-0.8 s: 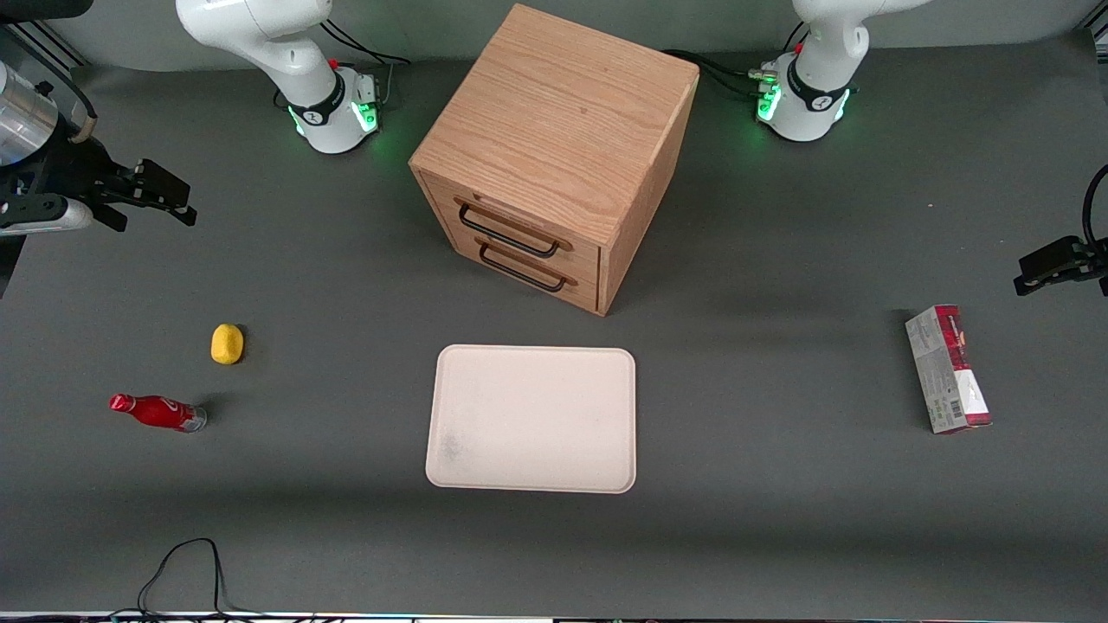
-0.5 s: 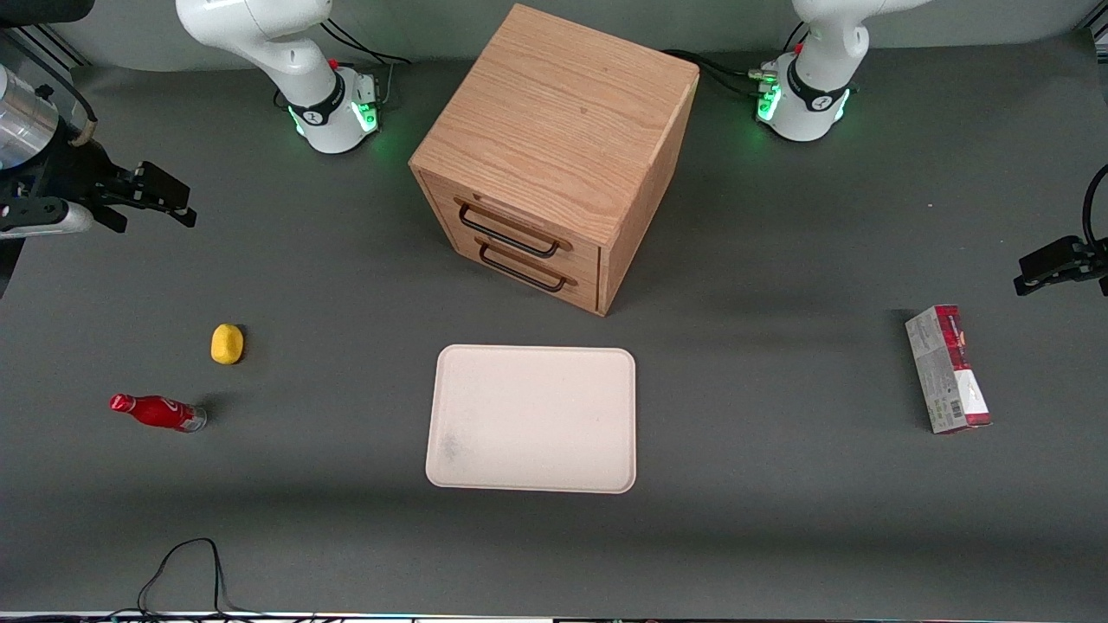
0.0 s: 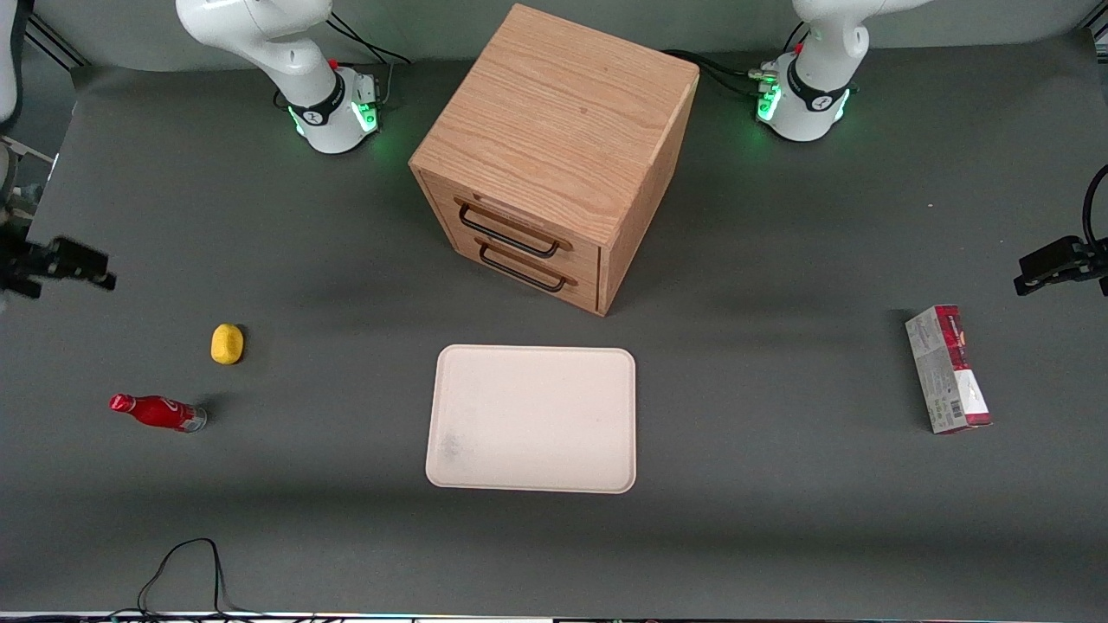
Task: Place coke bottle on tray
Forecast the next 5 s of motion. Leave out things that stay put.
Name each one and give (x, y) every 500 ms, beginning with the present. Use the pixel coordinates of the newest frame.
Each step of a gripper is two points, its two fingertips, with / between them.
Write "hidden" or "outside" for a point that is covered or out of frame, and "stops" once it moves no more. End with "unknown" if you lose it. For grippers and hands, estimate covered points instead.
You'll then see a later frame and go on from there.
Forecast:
red coke bottle: (161, 412) (161, 412) (161, 412) (161, 412) (170, 407) (203, 390) (237, 372) (284, 367) (385, 411) (459, 444) (459, 447)
gripper: (44, 294)/(112, 287) (51, 386)/(109, 377) (85, 413)/(139, 406) (103, 410)/(152, 405) (131, 406)/(149, 404) (115, 403)/(135, 400) (113, 359)/(138, 354) (272, 351)/(298, 346) (401, 408)/(423, 403) (441, 438)/(460, 433) (424, 444)/(470, 435)

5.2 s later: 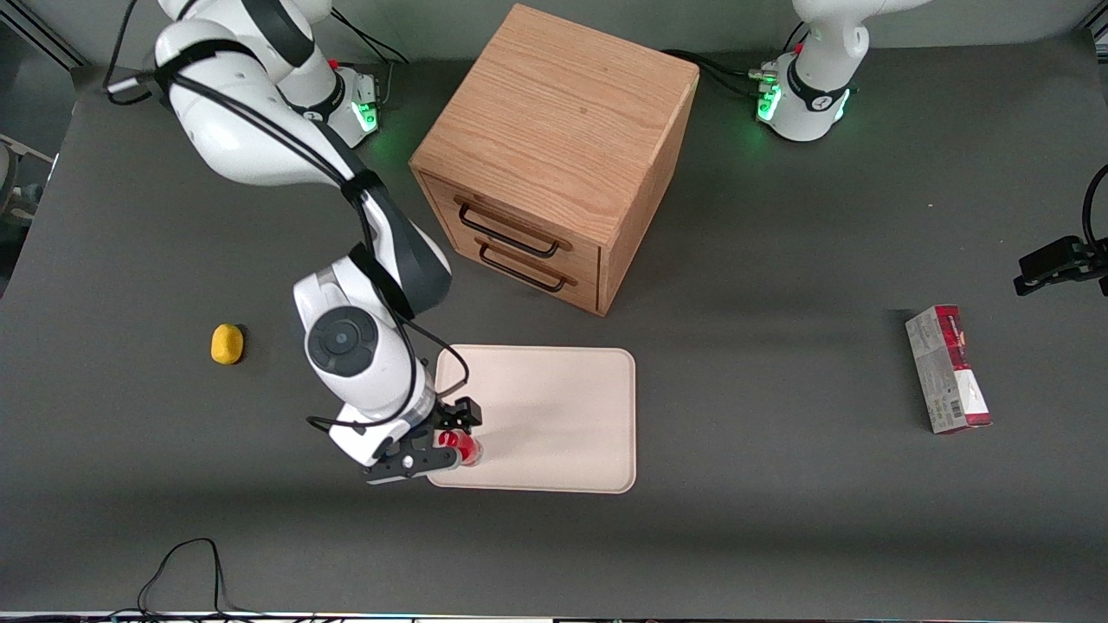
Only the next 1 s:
gripper: (410, 439)/(466, 429) (290, 364)/(353, 361) (171, 247)/(234, 246)

